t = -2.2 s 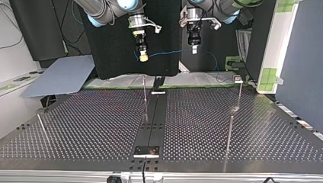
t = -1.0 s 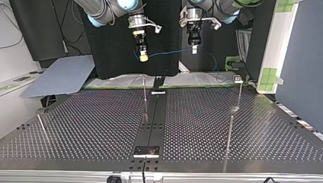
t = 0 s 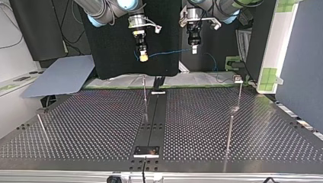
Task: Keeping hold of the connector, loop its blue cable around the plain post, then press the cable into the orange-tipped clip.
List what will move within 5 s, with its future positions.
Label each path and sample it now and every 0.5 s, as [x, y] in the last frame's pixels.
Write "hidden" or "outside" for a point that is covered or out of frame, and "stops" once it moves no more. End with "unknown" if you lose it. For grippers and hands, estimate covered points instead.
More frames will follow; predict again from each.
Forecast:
blue cable with connector: [168, 52] [168, 52] [168, 52] [168, 52] [168, 52] [168, 52] [170, 49] [170, 48] [170, 48] [167, 53] [171, 63]
robot's left gripper: [194, 53] [194, 53] [194, 53] [194, 53] [194, 53] [194, 53] [195, 50] [195, 50] [195, 50] [192, 52] [199, 58]
robot's right gripper: [144, 58] [144, 58] [144, 58] [144, 58] [144, 58] [144, 58] [145, 54] [146, 52] [146, 52] [142, 59] [145, 71]

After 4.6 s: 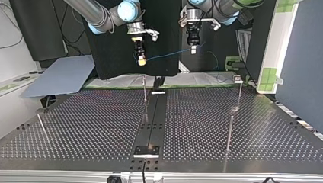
blue cable with connector: [168, 55] [172, 65] [176, 75] [186, 87] [199, 100] [206, 114] [212, 128] [208, 127] [202, 125] [200, 120] [199, 116]
robot's left gripper: [193, 53] [200, 61] [208, 74] [223, 89] [258, 113] [284, 136] [284, 148] [264, 143] [243, 137] [241, 132] [232, 125]
robot's right gripper: [143, 62] [145, 74] [144, 83] [139, 91] [142, 100] [148, 111] [150, 120] [152, 121] [153, 116] [159, 104] [161, 94]

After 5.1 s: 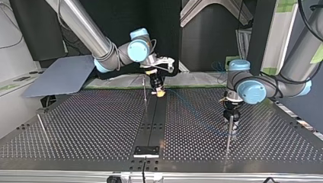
blue cable with connector: [198, 115] [196, 110] [195, 106] [193, 103] [192, 101] [189, 96] [188, 94] [187, 96] stops
robot's right gripper: [161, 92] [159, 82] [158, 75] [155, 70] [153, 61] [147, 51] [143, 50] [140, 56] [137, 62] [131, 65] [125, 66]

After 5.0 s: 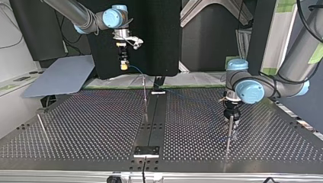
robot's left gripper: [232, 124] [233, 124] [233, 124] [235, 123] [244, 119] [244, 122] [243, 116] [242, 110] [247, 104] [262, 113] [248, 118]
robot's right gripper: [125, 66] [126, 64] [126, 62] [127, 60] stops

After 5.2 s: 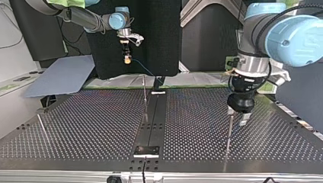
robot's left gripper: [239, 119] [227, 119] [232, 114] [234, 114] [237, 113] [244, 111] [244, 111] [234, 116] [210, 120] [192, 121] [208, 122]

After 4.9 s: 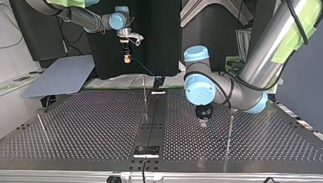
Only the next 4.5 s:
robot's left gripper: [205, 121] [207, 122] [208, 119] [212, 117] [211, 113] [204, 108] [196, 101] [191, 100] [188, 96] [186, 95]

